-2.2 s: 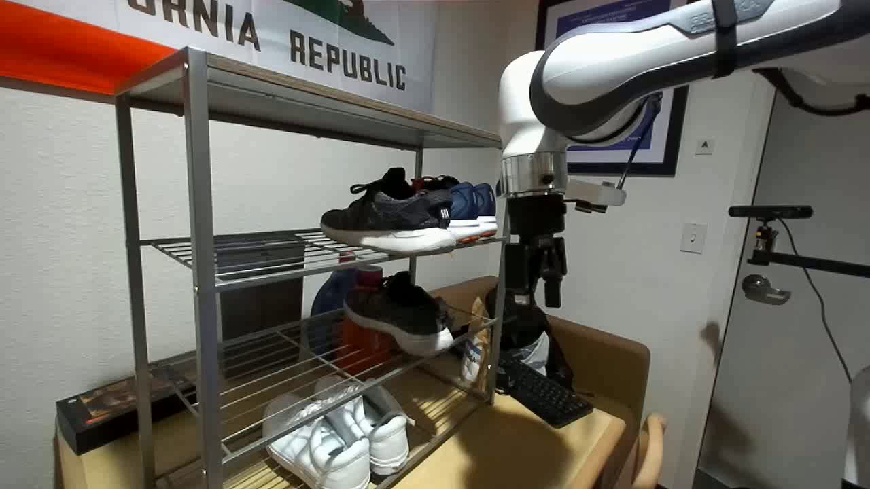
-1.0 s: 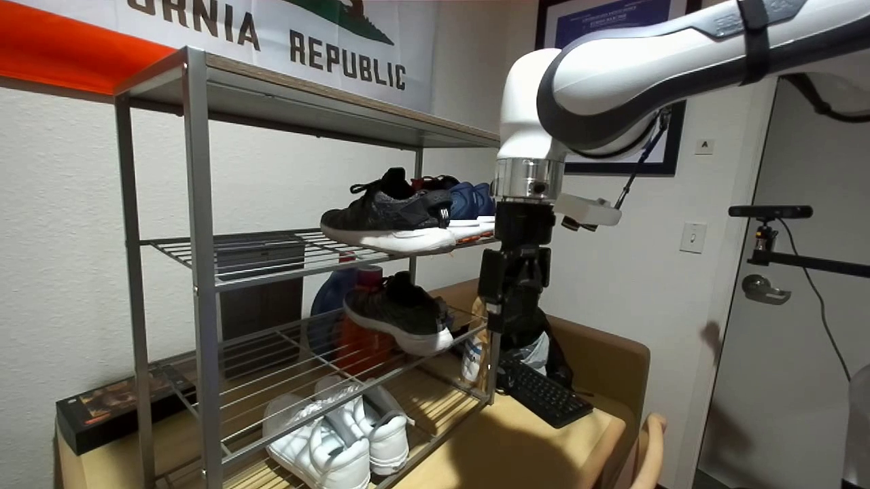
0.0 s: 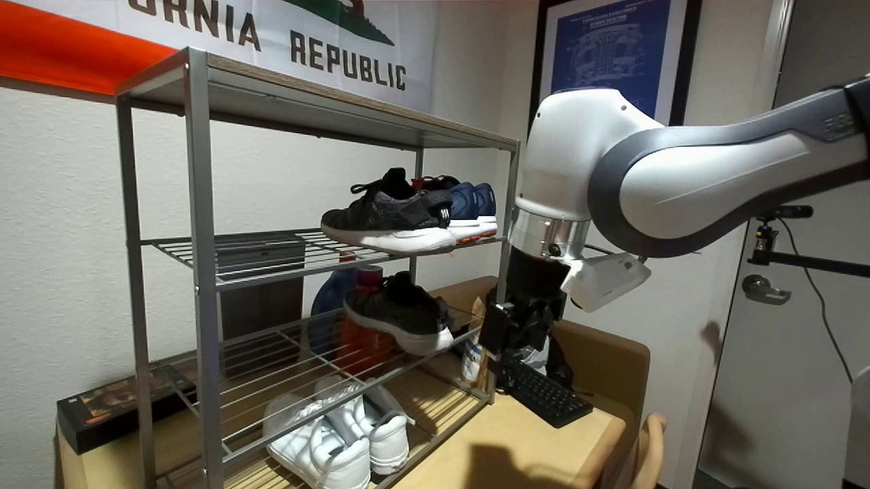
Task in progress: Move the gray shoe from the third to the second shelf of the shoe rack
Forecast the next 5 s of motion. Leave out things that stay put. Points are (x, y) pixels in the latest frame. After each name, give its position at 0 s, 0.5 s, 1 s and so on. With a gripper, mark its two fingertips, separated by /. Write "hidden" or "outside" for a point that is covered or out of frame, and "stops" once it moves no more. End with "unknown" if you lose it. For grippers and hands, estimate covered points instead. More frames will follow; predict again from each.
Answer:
gripper: (532, 349)/(496, 372) (493, 380)/(445, 384) (480, 370)/(425, 363) (494, 332)/(440, 313) (508, 295)/(457, 261) (519, 269)/(473, 226) (521, 262)/(480, 211) (522, 251)/(486, 191) (521, 245)/(485, 186) (504, 200)/(474, 151) (474, 217)/(434, 178)

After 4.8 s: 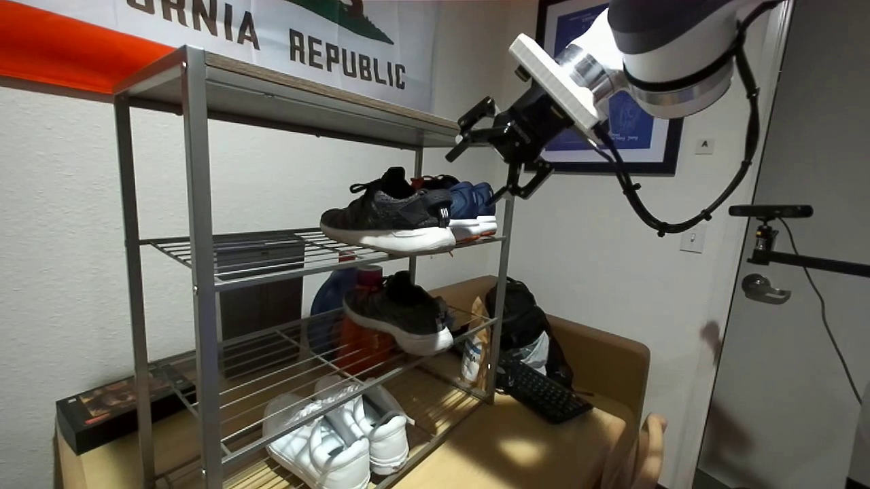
gray knit sneaker with white sole: (390, 220) (390, 220) (389, 220) (394, 221) (430, 221) (445, 230) (455, 239) (465, 252) (473, 275) (481, 291) (485, 298)
gripper: (484, 206)/(448, 163) (469, 229)/(425, 194) (453, 221)/(430, 204) (456, 217)/(445, 209) (492, 212)/(481, 205) (517, 218)/(505, 211) (519, 239)/(506, 232) (534, 251)/(519, 242) (548, 284)/(531, 274) (564, 298)/(545, 286) (569, 309)/(550, 296)

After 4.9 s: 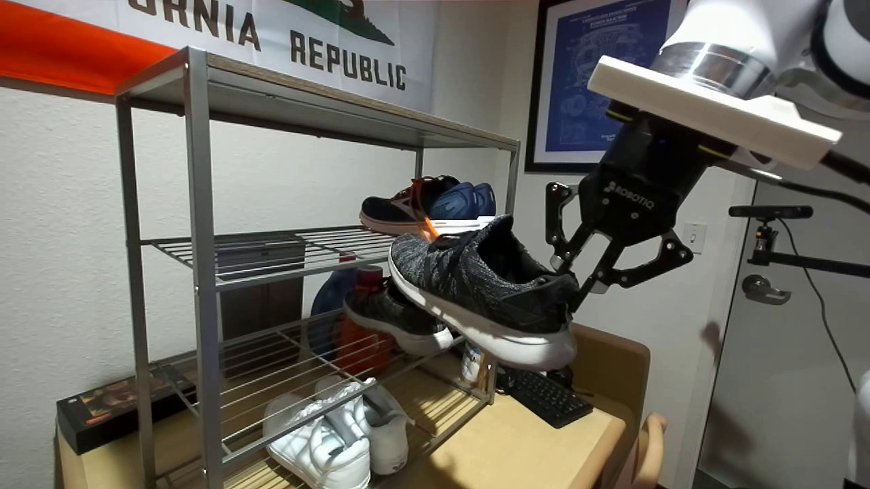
gray knit sneaker with white sole: (484, 296) (487, 303) (491, 309) (507, 350) (502, 333) (473, 335) (447, 356) (428, 343) (413, 342) (395, 337) (375, 324)
gripper: (568, 306)/(549, 294) (571, 313)/(553, 301) (577, 318)/(558, 306) (582, 324)/(563, 311) (575, 303)/(559, 291) (533, 311)/(520, 299) (504, 344)/(491, 332) (489, 328)/(476, 316) (470, 320)/(460, 308) (448, 328)/(438, 317) (429, 314)/(420, 303)

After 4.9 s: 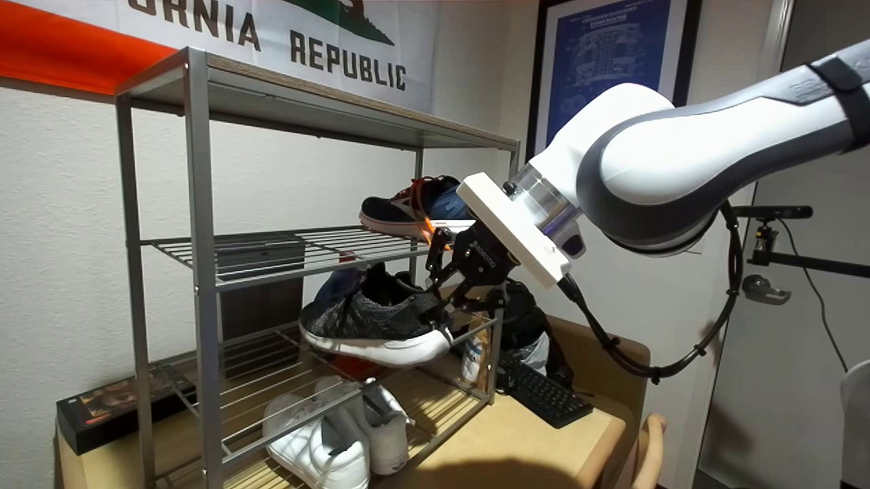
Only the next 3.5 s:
gripper: (430, 315)/(421, 303) (424, 305)/(416, 294) (423, 312)/(415, 302) (421, 319)/(413, 309) (418, 322)/(410, 311) (415, 329)/(407, 318) (422, 330)/(398, 296) (437, 328)/(404, 280)

